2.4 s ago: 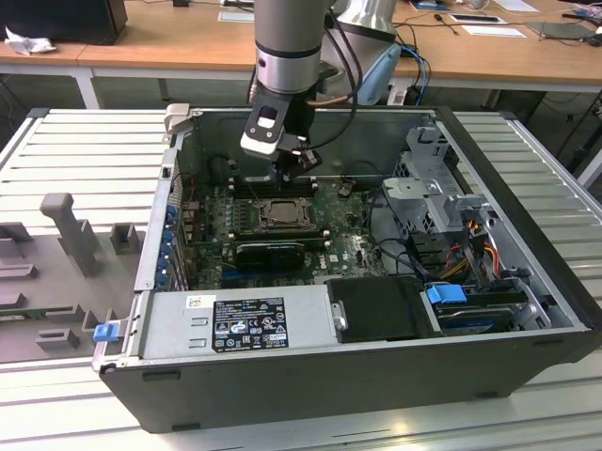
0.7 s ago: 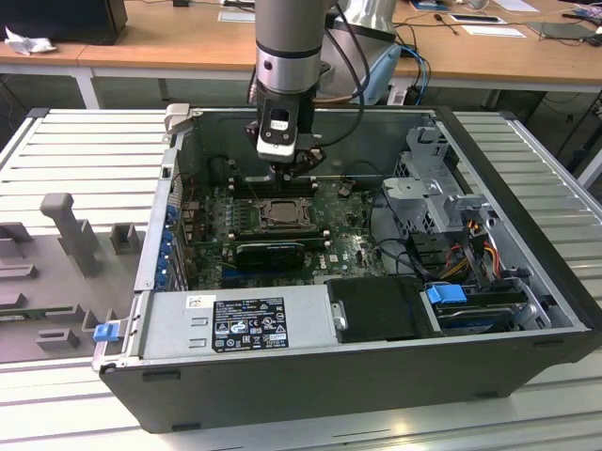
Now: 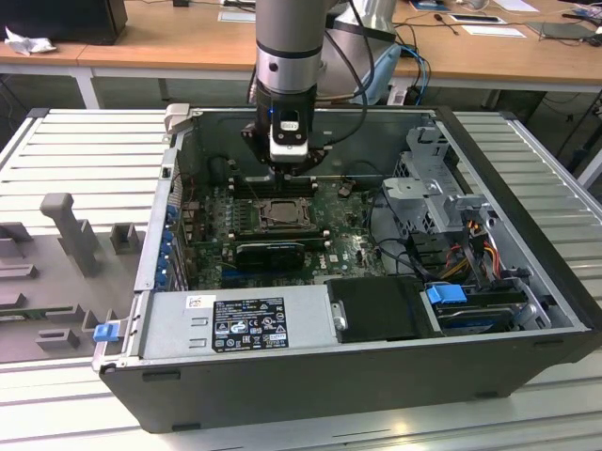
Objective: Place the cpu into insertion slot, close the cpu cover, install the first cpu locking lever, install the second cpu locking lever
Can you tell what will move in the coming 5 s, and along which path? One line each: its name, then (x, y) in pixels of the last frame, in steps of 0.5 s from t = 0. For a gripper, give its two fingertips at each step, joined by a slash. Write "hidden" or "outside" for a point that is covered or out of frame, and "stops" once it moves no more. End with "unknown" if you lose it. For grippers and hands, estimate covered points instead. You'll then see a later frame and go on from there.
gripper: (282, 189)/(281, 189) (281, 189)/(281, 189) (280, 189)/(280, 189) (276, 189)/(276, 189) (269, 189)/(268, 189) (268, 190)/(268, 190) (265, 190)/(265, 190) (257, 190)/(257, 190) (250, 190)/(249, 190) (234, 191)/(234, 191) (232, 185)/(232, 185)

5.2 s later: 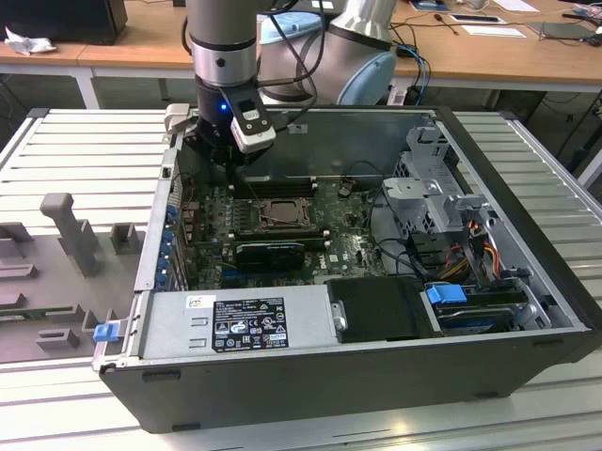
metal cpu locking lever: (250, 187) (253, 186) (261, 187) (272, 188) (274, 189) (277, 190) stops
gripper: (233, 182)/(232, 182) (236, 179)/(235, 179) (249, 179)/(249, 179) (264, 179)/(263, 179) (274, 179)/(273, 179) (276, 181)/(276, 181) (280, 185)/(279, 185) (283, 186)/(283, 186) (284, 188)/(284, 188) stops

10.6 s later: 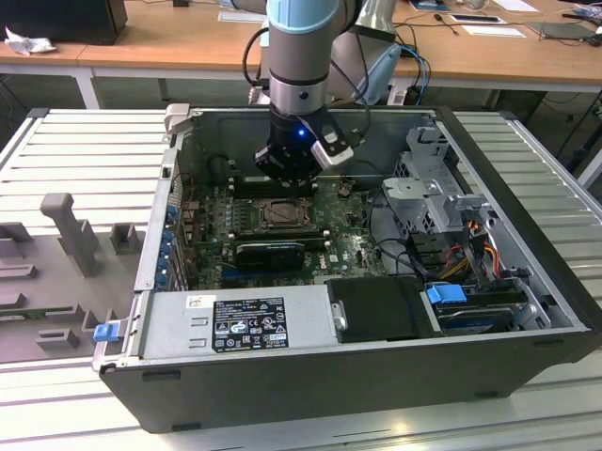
gripper: (293, 197)/(293, 197) (293, 193)/(293, 193) (294, 183)/(294, 183) (293, 188)/(292, 188) (294, 197)/(294, 197) (294, 205)/(294, 205) (294, 212)/(293, 212) (289, 220)/(288, 220) (275, 222)/(274, 222) (274, 228)/(273, 228) (269, 228)/(269, 228)

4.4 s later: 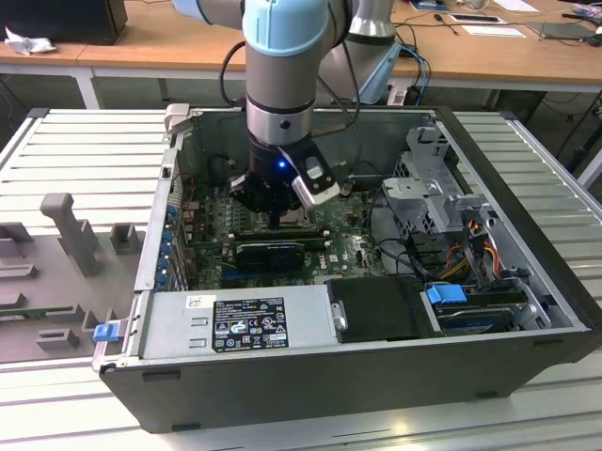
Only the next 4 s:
gripper: (274, 227)/(273, 227) (270, 228)/(269, 228) (267, 227)/(267, 227) (264, 229)/(264, 229) (260, 229)/(260, 229) stops

